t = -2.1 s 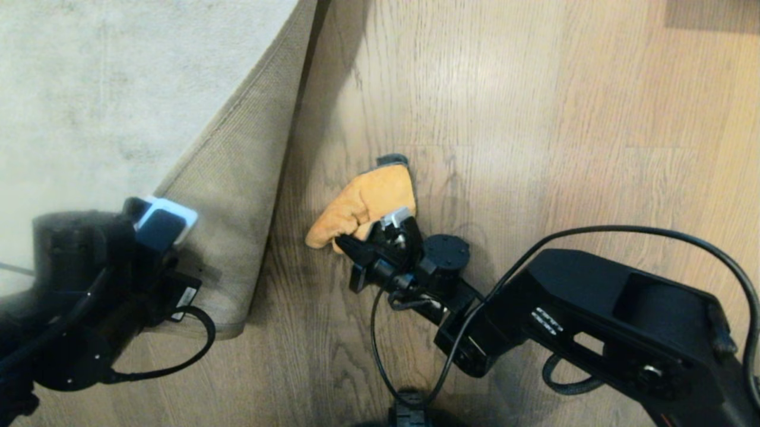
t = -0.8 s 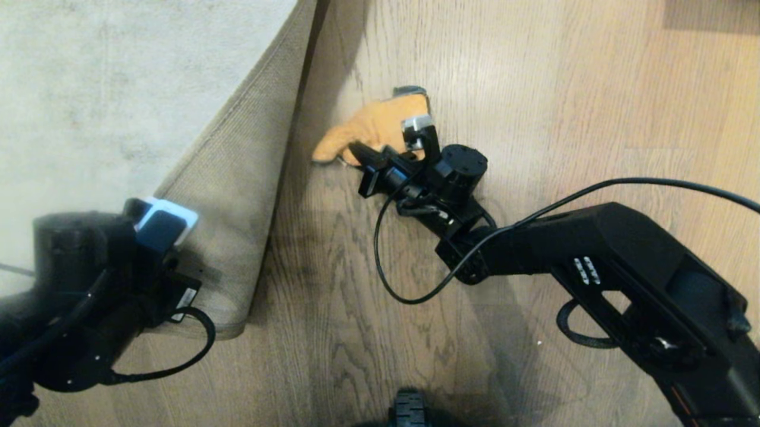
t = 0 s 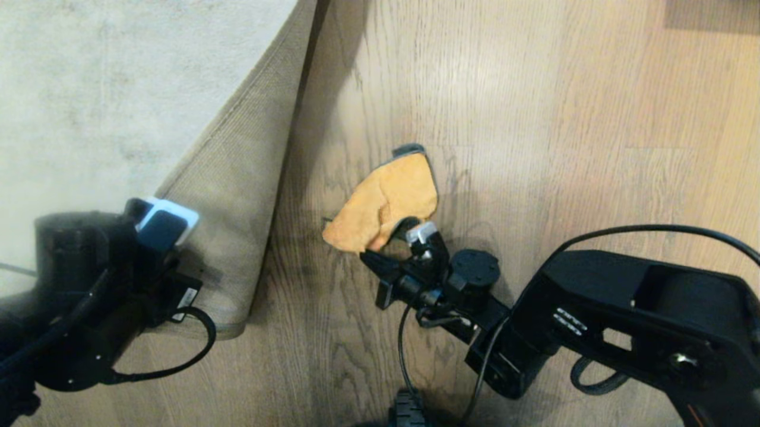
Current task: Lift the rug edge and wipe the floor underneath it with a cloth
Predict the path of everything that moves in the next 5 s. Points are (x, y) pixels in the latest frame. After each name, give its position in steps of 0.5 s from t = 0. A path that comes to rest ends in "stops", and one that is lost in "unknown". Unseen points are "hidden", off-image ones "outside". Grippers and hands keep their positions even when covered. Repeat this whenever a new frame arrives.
orange cleaning cloth: (385, 203) (383, 189) (380, 176) (380, 156) (386, 126) (390, 134) (394, 172) (397, 197) (396, 196) (396, 191) (397, 184)
robot's right gripper: (362, 268) (358, 286) (344, 246) (348, 179) (354, 146) (358, 174) (369, 240) (382, 277) (374, 263) (366, 212) (368, 179)

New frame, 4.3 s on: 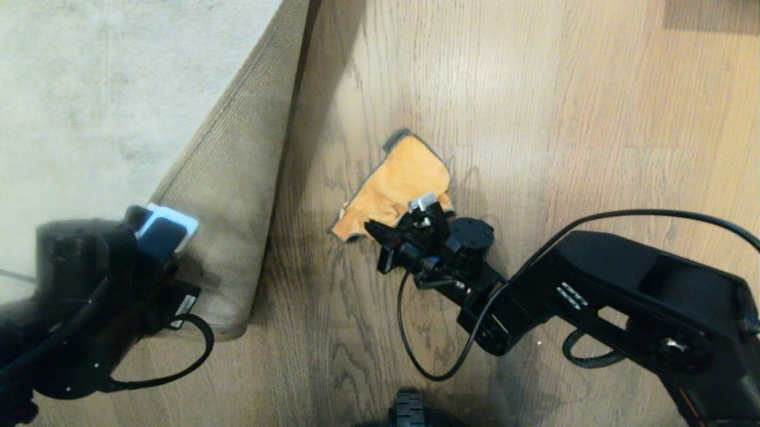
orange cleaning cloth: (395, 193) (397, 186) (398, 179) (402, 177) (408, 180) (414, 174) (421, 168) stops
robot's right gripper: (367, 233) (367, 181) (377, 200) (395, 241) (396, 239) (399, 227) (410, 229) (426, 233) (443, 216) (435, 203) (443, 209)

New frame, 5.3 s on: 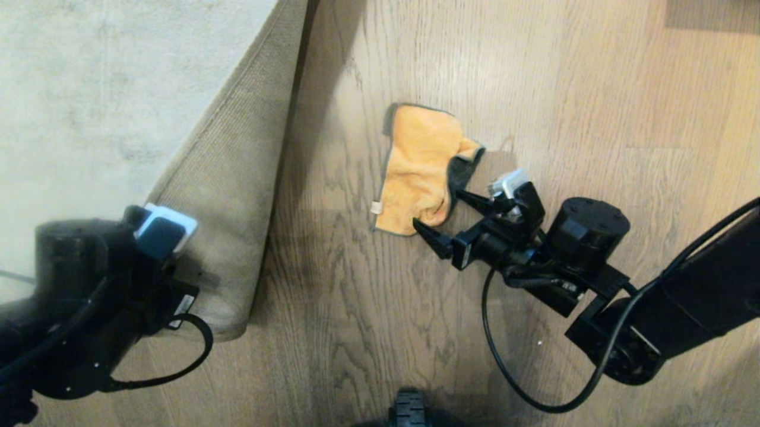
orange cleaning cloth: (424, 166) (424, 166) (424, 166) (423, 165) (422, 164) (419, 162) (417, 161) (412, 162) (408, 163) (408, 161) (414, 158)
robot's right gripper: (441, 219) (443, 233) (432, 225) (418, 214) (417, 218) (415, 215) (414, 216) (413, 220) (411, 221) (413, 212) (429, 190)

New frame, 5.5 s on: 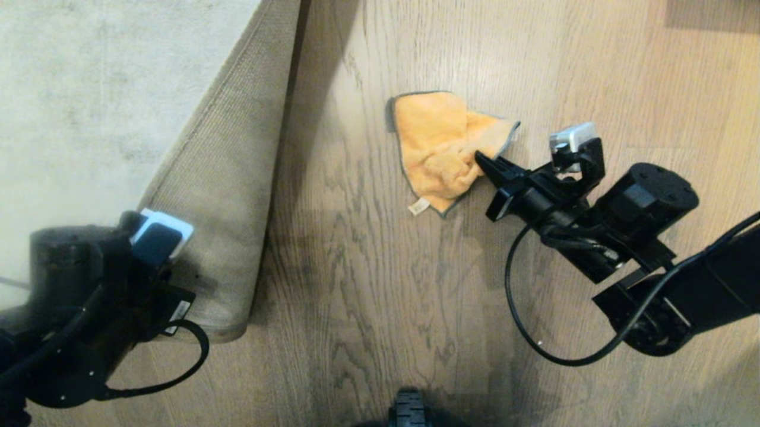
orange cleaning cloth: (445, 148) (498, 139) (563, 153) (619, 180) (654, 194) (670, 230) (677, 283) (670, 346) (678, 365) stops
robot's right gripper: (482, 167) (563, 159) (633, 185) (703, 217) (757, 243) outside outside outside outside outside outside

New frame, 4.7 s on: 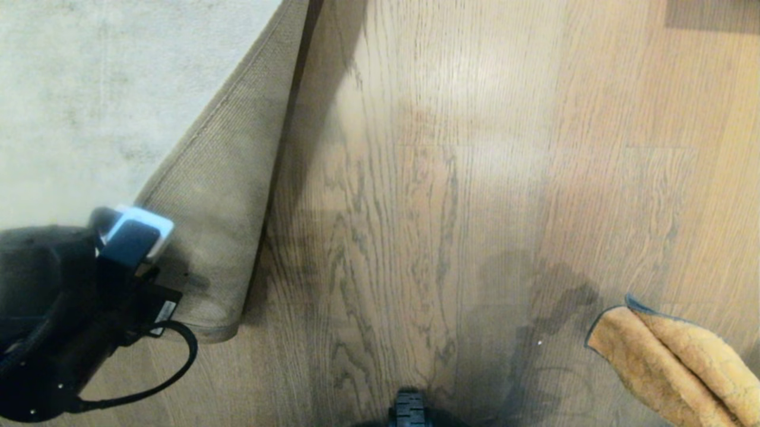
light grey rug: (140, 157) (140, 157) (140, 157) (143, 154) (150, 151) (157, 148) (164, 146) (171, 146) (174, 147) (182, 152) (191, 159)
robot's left gripper: (143, 281) (142, 282) (142, 281) (142, 273) (152, 271) (160, 271) (161, 272) (163, 266) (176, 225) (169, 194) (188, 219)

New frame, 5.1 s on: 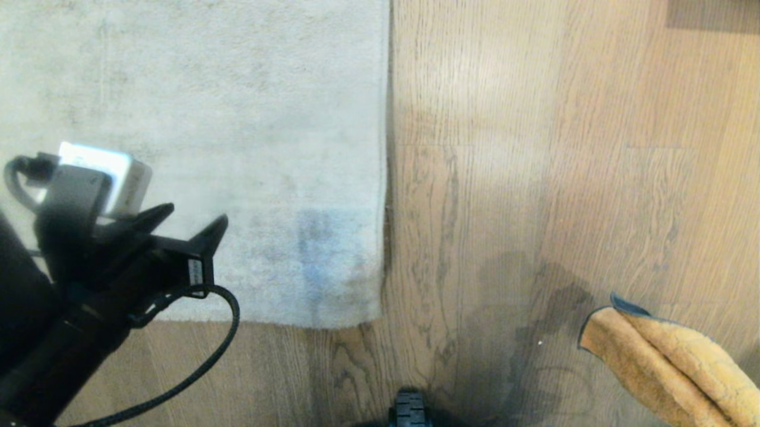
robot's left gripper: (191, 224) (237, 279) (311, 292) (342, 276) (364, 274) (370, 295) (357, 325) (363, 323) (367, 321) (349, 299) (336, 296)

